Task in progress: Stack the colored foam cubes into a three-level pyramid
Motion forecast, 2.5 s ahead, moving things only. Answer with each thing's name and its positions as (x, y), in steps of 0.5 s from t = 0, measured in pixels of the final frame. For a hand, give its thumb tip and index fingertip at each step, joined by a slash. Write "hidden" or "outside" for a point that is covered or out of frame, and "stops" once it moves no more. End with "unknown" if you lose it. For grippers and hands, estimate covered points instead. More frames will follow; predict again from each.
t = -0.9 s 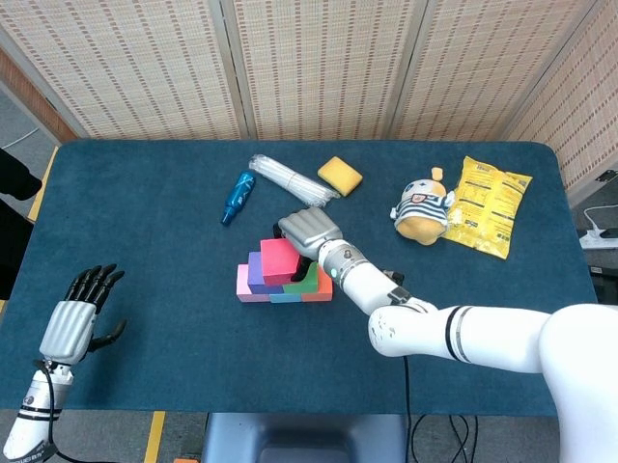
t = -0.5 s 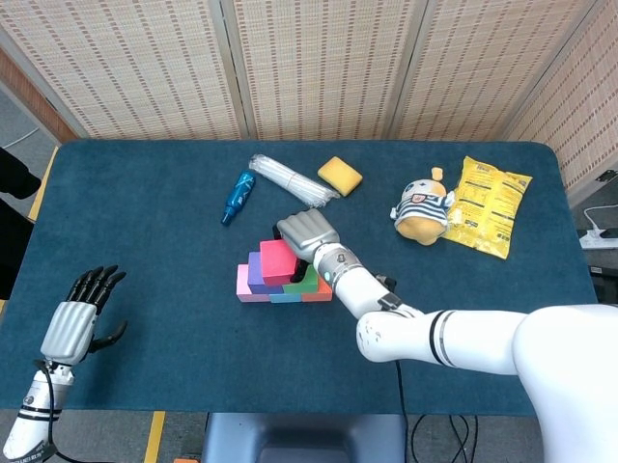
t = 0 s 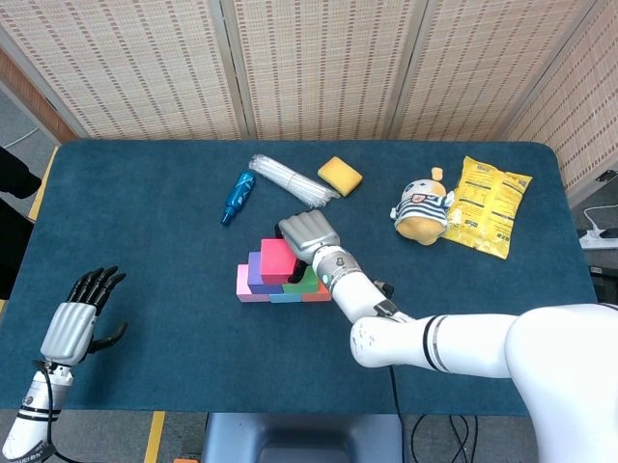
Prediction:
left robot hand: (126, 324)/(126, 275) (126, 324)/(126, 275) (127, 323)/(127, 274) (126, 320)/(125, 272) (105, 324)/(98, 275) (78, 330)/(65, 281)
right robot hand: (290, 281)/(278, 238) (289, 280)/(275, 234) (290, 281)/(271, 225) (303, 282)/(283, 218) (380, 295)/(370, 227) (470, 313)/(475, 242)

